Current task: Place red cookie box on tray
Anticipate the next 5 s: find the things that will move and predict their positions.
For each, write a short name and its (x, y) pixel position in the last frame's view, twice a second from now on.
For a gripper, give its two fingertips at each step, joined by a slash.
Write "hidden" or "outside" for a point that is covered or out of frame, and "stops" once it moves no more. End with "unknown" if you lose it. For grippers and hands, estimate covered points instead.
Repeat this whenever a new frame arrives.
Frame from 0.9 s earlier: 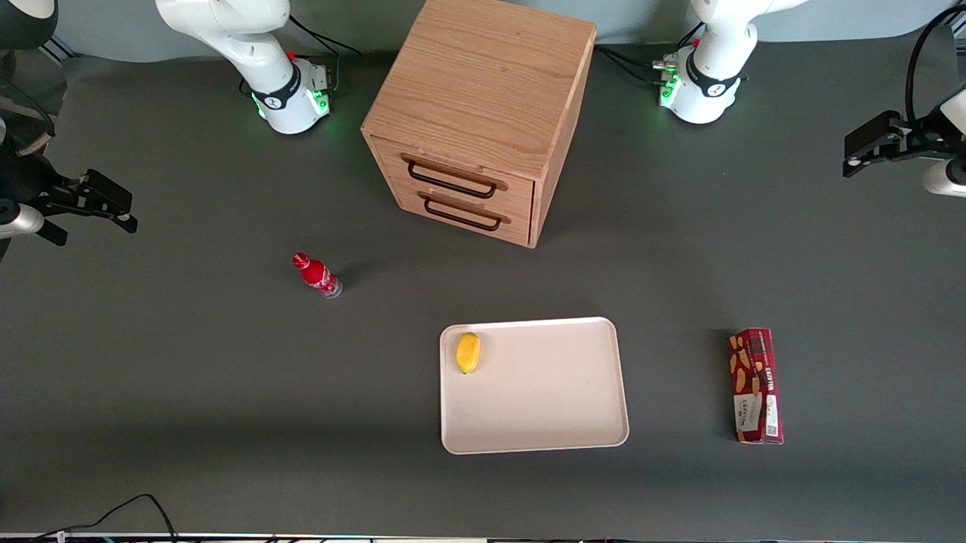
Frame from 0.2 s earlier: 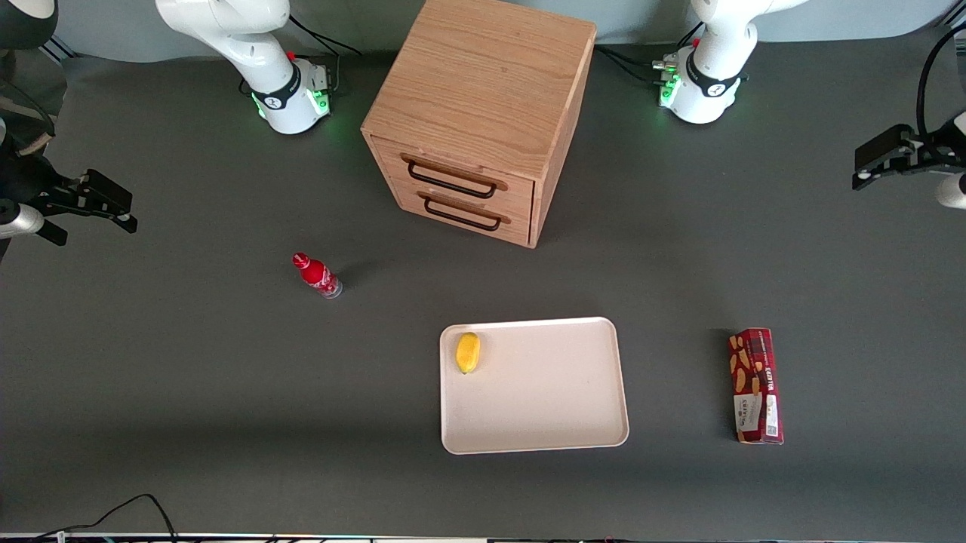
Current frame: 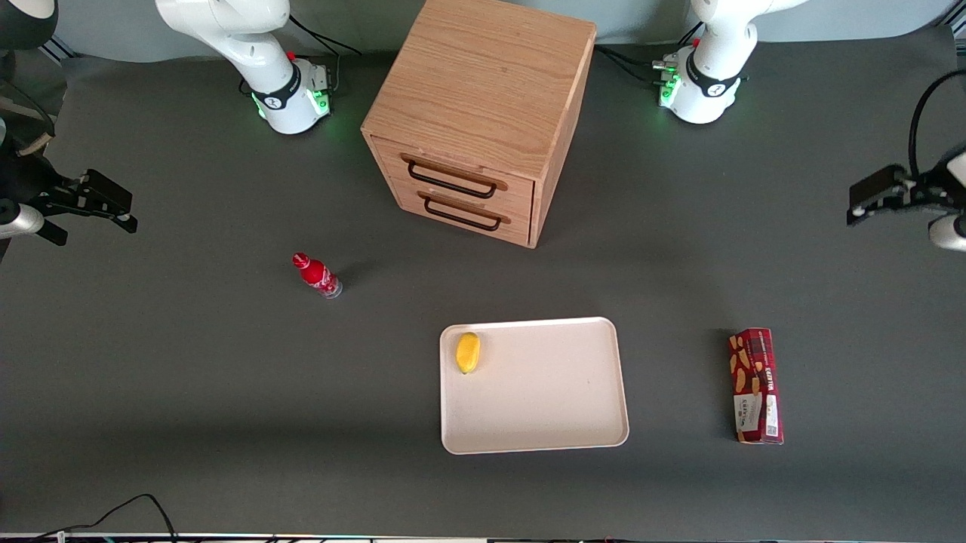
red cookie box: (756, 386) (756, 386) (756, 386) (755, 386) (738, 381) (696, 366) (654, 352) (608, 356) (591, 369) stops
gripper: (848, 222)/(923, 233) (801, 366)/(861, 377) (755, 414)/(806, 421) (746, 412)/(790, 419) (761, 418)/(774, 420) (789, 399)/(801, 400) (684, 347)/(697, 347) (609, 392)/(619, 392) (589, 397)/(598, 397) (583, 398)/(619, 397) (624, 359)/(681, 354)

